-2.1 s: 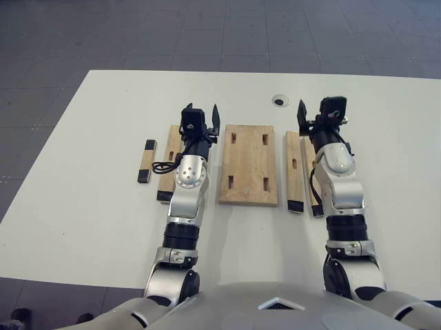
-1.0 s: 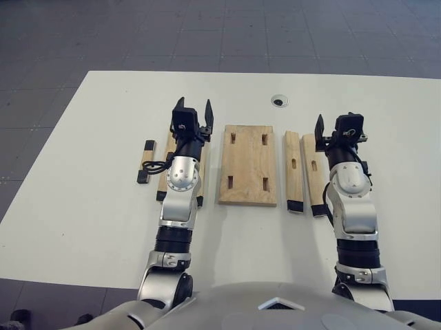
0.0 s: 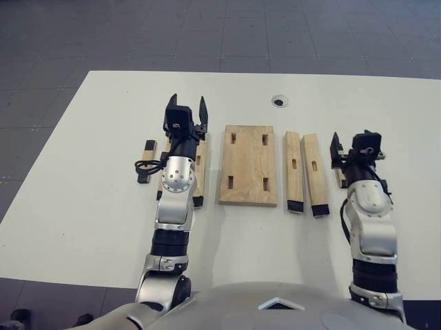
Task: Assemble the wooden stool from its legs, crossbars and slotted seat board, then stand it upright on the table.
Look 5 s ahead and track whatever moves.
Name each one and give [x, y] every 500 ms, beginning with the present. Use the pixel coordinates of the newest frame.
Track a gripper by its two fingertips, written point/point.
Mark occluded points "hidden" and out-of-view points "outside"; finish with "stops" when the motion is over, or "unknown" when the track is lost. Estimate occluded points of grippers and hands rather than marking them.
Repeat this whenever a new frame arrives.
short wooden crossbar with black ends: [341, 166] [334, 164] [338, 161] [311, 124] [256, 77] [241, 89] [237, 106] [214, 115] [186, 120] [159, 126] [156, 136]
left gripper: [176, 93]/[202, 96] [174, 98]/[201, 100] [177, 97]/[203, 100] [209, 92]/[226, 92] [254, 79]/[260, 69] [250, 74]/[256, 59] [247, 84]/[253, 76] [220, 92]/[227, 87] [187, 100]/[195, 98] [154, 108]/[163, 109] [150, 119]/[159, 120]
right gripper: [336, 132]/[366, 130] [334, 179]/[362, 177] [335, 169]/[351, 168] [316, 136]/[322, 139] [272, 98]/[276, 105] [261, 111]/[266, 116] [257, 127]/[263, 132] [263, 132]/[268, 137] [271, 135]/[277, 140] [279, 137]/[285, 142] [279, 140]/[285, 144]

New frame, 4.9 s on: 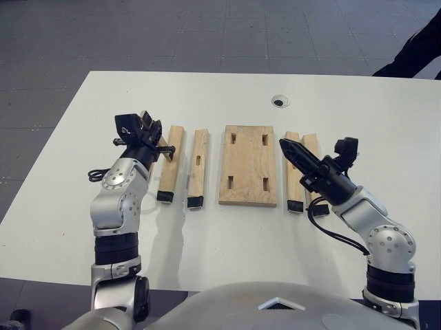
short wooden crossbar with black ends: [156, 136] [155, 137] [160, 135] [154, 145] [159, 144] [161, 144] stops
left gripper: [151, 119]/[159, 120] [149, 120]/[157, 121] [155, 119]/[163, 120] [147, 129]/[156, 129] [154, 129]/[163, 129] [134, 103]/[153, 105] [126, 72]/[146, 71] [111, 33]/[132, 30] [132, 77]/[150, 75] [98, 27]/[123, 28] [127, 108]/[154, 112]
right gripper: [279, 140]/[285, 145] [278, 142]/[284, 142] [278, 143]/[285, 142] [278, 144]/[284, 142] [276, 145]/[282, 143] [275, 147]/[281, 145] [273, 149]/[279, 147] [272, 150]/[279, 149] [269, 152]/[276, 150] [268, 155]/[275, 153] [270, 158]/[277, 156]

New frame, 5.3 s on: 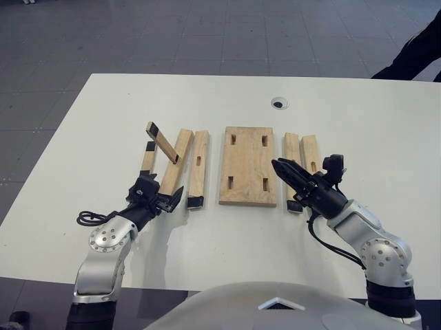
short wooden crossbar with black ends: [163, 142] [166, 140] [175, 122] [207, 37] [229, 44] [251, 51] [257, 53] [258, 53] [260, 56] [267, 66] [273, 75]
slotted wooden leg with black tip: [176, 167] [177, 165] [190, 148] [249, 71] [271, 79] [294, 86] [300, 89] [301, 90] [304, 91] [308, 96] [312, 101]
wooden seat board with four slots: [248, 165] [248, 165] [248, 165] [248, 165] [248, 165] [248, 165] [248, 165] [248, 165] [246, 165] [239, 167] [233, 168]
left gripper: [156, 181]/[183, 186] [158, 181]/[181, 185] [168, 169]/[187, 173] [208, 111]/[225, 119] [222, 119]/[236, 127] [235, 126]/[248, 135] [239, 129]/[251, 139] [242, 129]/[252, 141] [241, 130]/[247, 147] [228, 139]/[229, 161] [216, 148]/[211, 175]
right gripper: [271, 160]/[278, 158] [271, 158]/[278, 157] [276, 149]/[282, 146] [299, 111]/[302, 101] [291, 100]/[291, 102] [283, 89]/[280, 103] [281, 88]/[280, 103] [281, 88]/[281, 102] [283, 91]/[284, 103] [286, 99]/[290, 105] [289, 106]/[296, 107]

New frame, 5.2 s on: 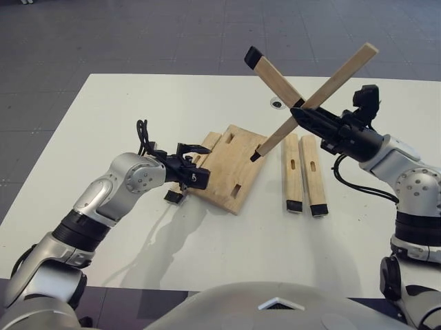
short wooden crossbar with black ends: [276, 79] [265, 87] [255, 95] [255, 99] [247, 107] [252, 108] [260, 108] [264, 106] [262, 103] stops
slotted wooden leg with black tip: [314, 102] [301, 105] [287, 107] [287, 109] [279, 114] [283, 117] [290, 116] [295, 114] [295, 109] [295, 105] [294, 103]
wooden seat board with four slots: [231, 168] [230, 169] [229, 169] [229, 169] [229, 170] [230, 171] [235, 170] [239, 169] [242, 169] [244, 169] [248, 171]
left gripper: [212, 151]/[203, 180] [211, 151]/[202, 180] [210, 151]/[201, 179] [209, 151]/[201, 179] [207, 149]/[200, 178] [207, 148]/[200, 176] [210, 149]/[203, 177] [215, 150]/[207, 179] [220, 153]/[213, 183] [227, 156]/[218, 186] [234, 160]/[225, 190]
right gripper: [290, 109]/[299, 107] [279, 113]/[288, 105] [269, 117]/[277, 104] [269, 121]/[278, 107] [260, 127]/[273, 113] [264, 126]/[278, 116] [271, 125]/[285, 116] [281, 128]/[297, 119] [295, 137]/[315, 127] [300, 110]/[323, 102] [291, 31]/[317, 29]

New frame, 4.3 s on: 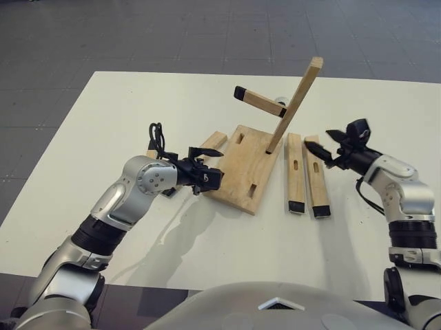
wooden seat board with four slots: [243, 168] [246, 170] [249, 172] [249, 172] [249, 173] [249, 173] [249, 173] [254, 173] stops
slotted wooden leg with black tip: [315, 175] [315, 175] [315, 175] [315, 175] [315, 175] [315, 175] [315, 175] [315, 175] [315, 175] [317, 176] [385, 82]
left gripper: [224, 155]/[216, 185] [231, 158]/[223, 189] [236, 161]/[228, 192] [236, 161]/[228, 192] [236, 162]/[228, 192] [236, 162]/[228, 192] [236, 161]/[229, 192] [238, 163]/[236, 195] [245, 150]/[250, 183] [227, 114]/[243, 146] [198, 66]/[225, 92]
right gripper: [304, 142]/[326, 131] [295, 63]/[319, 58] [286, 0]/[313, 0] [281, 1]/[309, 1] [275, 4]/[302, 5] [284, 0]/[308, 0] [321, 10]/[348, 12] [356, 85]/[383, 92] [314, 163]/[340, 162] [309, 190]/[332, 188] [363, 120]/[389, 123]

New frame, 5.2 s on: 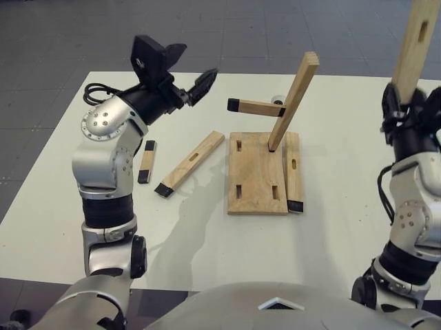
short wooden crossbar with black ends: [256, 108] [256, 108] [256, 108] [256, 108] [256, 108] [256, 108] [256, 108] [268, 116] [275, 113] [278, 109] [278, 109]
slotted wooden leg with black tip: [294, 102] [294, 102] [294, 102] [294, 102] [294, 102] [294, 102] [294, 102] [304, 109] [312, 109] stops
wooden seat board with four slots: [257, 173] [257, 173] [257, 173] [257, 173] [257, 173] [257, 173] [257, 173] [269, 182] [271, 180] [269, 177] [269, 177]
slotted wooden leg with black tip: [294, 172] [294, 172] [294, 172] [294, 172] [294, 172] [294, 172] [294, 172] [302, 173] [307, 172] stops
slotted wooden leg with black tip: [420, 34] [309, 30] [252, 54] [243, 65] [222, 68] [195, 69] [169, 70] [196, 99] [212, 104] [211, 88] [208, 78]
left gripper: [186, 45]/[217, 69] [241, 54]/[264, 58] [261, 59]/[280, 56] [261, 65]/[276, 62] [243, 71]/[255, 73] [221, 78]/[232, 86] [200, 85]/[208, 98] [221, 110]/[227, 124] [232, 113]/[239, 127] [232, 97]/[238, 111] [231, 88]/[238, 102]
right gripper: [390, 83]/[418, 88] [306, 79]/[326, 67] [270, 114]/[284, 93] [266, 128]/[279, 107] [267, 141]/[278, 133] [268, 155]/[276, 164] [268, 169]/[274, 195] [274, 191]/[288, 204] [272, 187]/[286, 201] [270, 183]/[282, 200] [268, 188]/[283, 201]

